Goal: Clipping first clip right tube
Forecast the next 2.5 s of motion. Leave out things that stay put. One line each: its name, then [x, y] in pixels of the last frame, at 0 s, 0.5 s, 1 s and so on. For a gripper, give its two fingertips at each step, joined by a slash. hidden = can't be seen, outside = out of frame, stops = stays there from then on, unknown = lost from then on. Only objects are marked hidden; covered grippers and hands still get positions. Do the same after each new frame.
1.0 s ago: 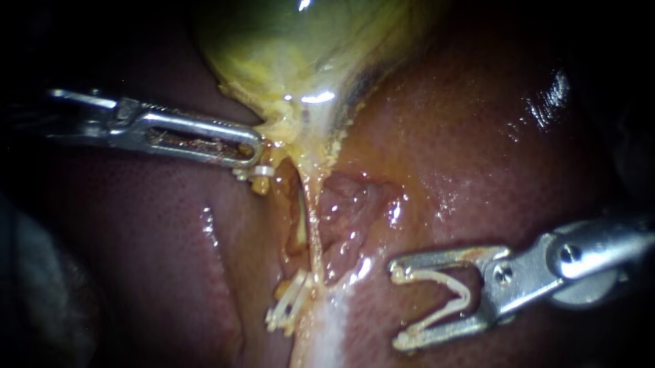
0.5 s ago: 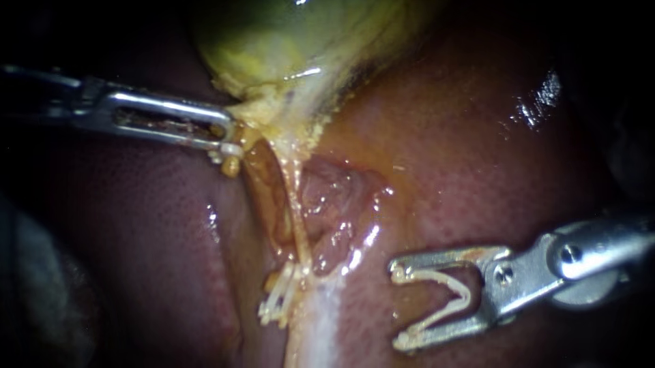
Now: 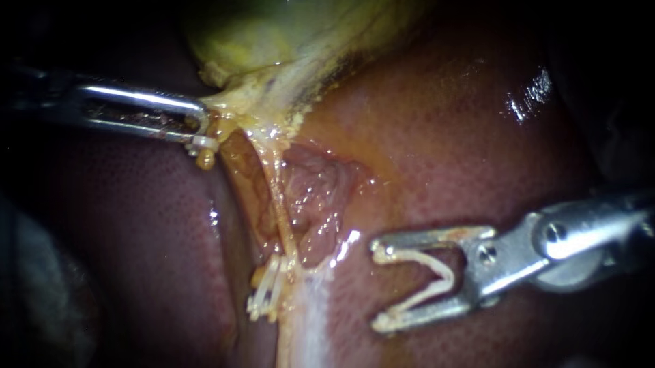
white surgical clip: [418, 285] [342, 256] [293, 252] [280, 279] [275, 279] [275, 281]
right gripper: [372, 248]/[376, 325] [308, 226]/[298, 291] [264, 227]/[251, 282] [241, 253]/[234, 313] [234, 267]/[230, 297] [234, 274]/[231, 293]

